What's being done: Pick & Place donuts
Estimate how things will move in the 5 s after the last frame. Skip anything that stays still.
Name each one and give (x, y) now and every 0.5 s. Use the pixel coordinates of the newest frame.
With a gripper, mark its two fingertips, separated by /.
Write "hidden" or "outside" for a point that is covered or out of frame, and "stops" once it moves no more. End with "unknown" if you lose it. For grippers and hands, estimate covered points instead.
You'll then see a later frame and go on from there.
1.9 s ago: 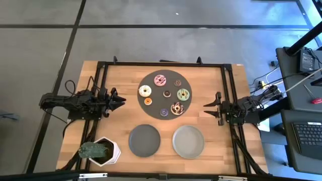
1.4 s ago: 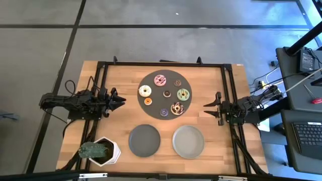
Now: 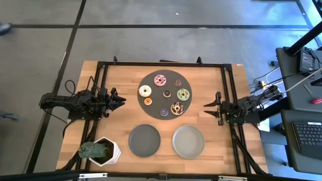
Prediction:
large chocolate drizzled donut: (177, 109) (177, 109) (177, 109) (177, 109) (177, 109) (177, 109) (177, 109) (177, 108) (182, 114) (186, 125) (187, 131)
robot's left gripper: (126, 100)/(125, 103) (126, 100)/(125, 103) (126, 100)/(125, 103) (126, 100)/(125, 103) (126, 100)/(125, 103) (126, 95)/(125, 98) stops
robot's right gripper: (204, 111)/(203, 106) (204, 111)/(203, 107) (204, 111)/(203, 106) (206, 115)/(204, 106) (195, 104)/(196, 96) (181, 106)/(182, 99) (178, 107)/(179, 101) (178, 106)/(179, 103) (180, 106)/(180, 105) (188, 126)/(188, 125) (187, 128)/(187, 127)

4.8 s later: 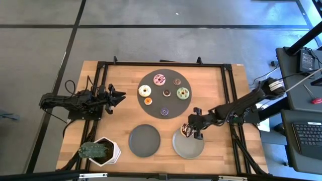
large green donut: (183, 94) (183, 94) (183, 94) (183, 94) (183, 94) (183, 94) (183, 93) (185, 90) (188, 106) (192, 137) (192, 146)
robot's right gripper: (188, 127)/(188, 126) (187, 129)/(187, 128) (187, 130)/(187, 127) (188, 130)/(188, 126) (187, 120)/(187, 116) (184, 101)/(185, 97) (184, 99)/(184, 95) (185, 92)/(186, 92) (191, 108)/(191, 108) (196, 140)/(196, 140) (194, 151)/(194, 150)

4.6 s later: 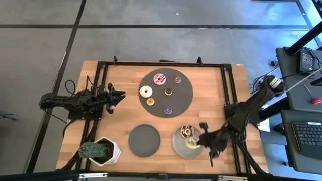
large green donut: (193, 143) (192, 146) (192, 149) (192, 151) stops
robot's left gripper: (125, 93)/(125, 96) (126, 93)/(126, 96) (126, 93)/(126, 96) (126, 93)/(126, 96) (126, 93)/(126, 96) (126, 93)/(126, 96) (126, 93)/(126, 96) (126, 93)/(126, 96) (126, 93)/(126, 96) (126, 93)/(126, 96) (127, 102)/(126, 105)
robot's right gripper: (196, 145)/(196, 145) (195, 152)/(195, 152) (196, 155)/(196, 152) (193, 139)/(193, 133) (187, 122)/(187, 117) (186, 122)/(186, 117) (187, 125)/(187, 120) (188, 125)/(188, 120) (181, 109)/(181, 104) (172, 102)/(173, 97) (176, 107)/(176, 102)

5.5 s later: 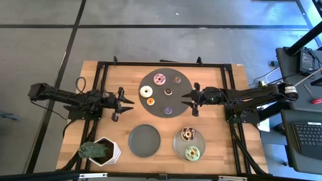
small orange donut: (150, 102) (150, 102) hidden (150, 102) (150, 102) (150, 102) (150, 102) hidden (152, 102) (155, 116) hidden
robot's left gripper: (135, 104)/(134, 108) (152, 110)/(151, 113) (157, 102)/(157, 105) (151, 97)/(152, 98) (150, 98)/(151, 98) (149, 99)/(151, 101) (148, 97)/(152, 100) (148, 100)/(151, 102) (149, 101)/(150, 102) (154, 116)/(154, 116) (145, 127)/(145, 127)
robot's right gripper: (181, 102)/(182, 97) (179, 102)/(180, 97) (179, 104)/(180, 99) (180, 104)/(180, 99) (180, 104)/(180, 99) (180, 104)/(181, 100) (180, 105)/(181, 100) (180, 105)/(181, 100) (180, 105)/(181, 100) (178, 112)/(178, 107) (172, 127)/(170, 121)

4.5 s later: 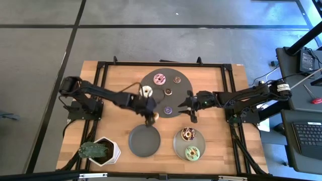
small orange donut: (155, 116) hidden hidden hidden (145, 137) (145, 137) (145, 137) (145, 138) (145, 137) hidden hidden
robot's left gripper: (154, 116)/(154, 116) (145, 127)/(145, 127) (142, 135)/(142, 135) (144, 135)/(144, 135) (144, 134)/(144, 134) (144, 133)/(145, 135) (144, 133)/(145, 136) (143, 134)/(144, 138) (143, 134)/(144, 138) (143, 133)/(144, 138) (155, 126)/(157, 131)
robot's right gripper: (178, 112)/(178, 107) (172, 127)/(170, 121) (160, 134)/(158, 128) (151, 137)/(150, 132) (147, 140)/(146, 134) (146, 138)/(145, 133) (146, 137)/(146, 131) (147, 137)/(146, 131) (148, 136)/(147, 131) (149, 136)/(148, 131) (171, 123)/(170, 118)

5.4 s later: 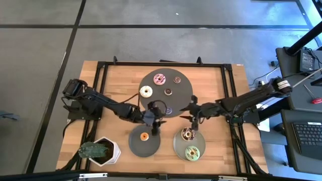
small purple donut: (168, 110) (168, 110) (168, 110) (168, 110) (169, 112) (163, 124) (147, 141) (141, 143) stops
robot's left gripper: (165, 115)/(166, 120) (166, 106)/(168, 109) (166, 106)/(168, 110) (166, 107)/(167, 110) (167, 110)/(168, 110) (162, 125)/(162, 125) (145, 144)/(145, 144) (140, 141)/(140, 141) stops

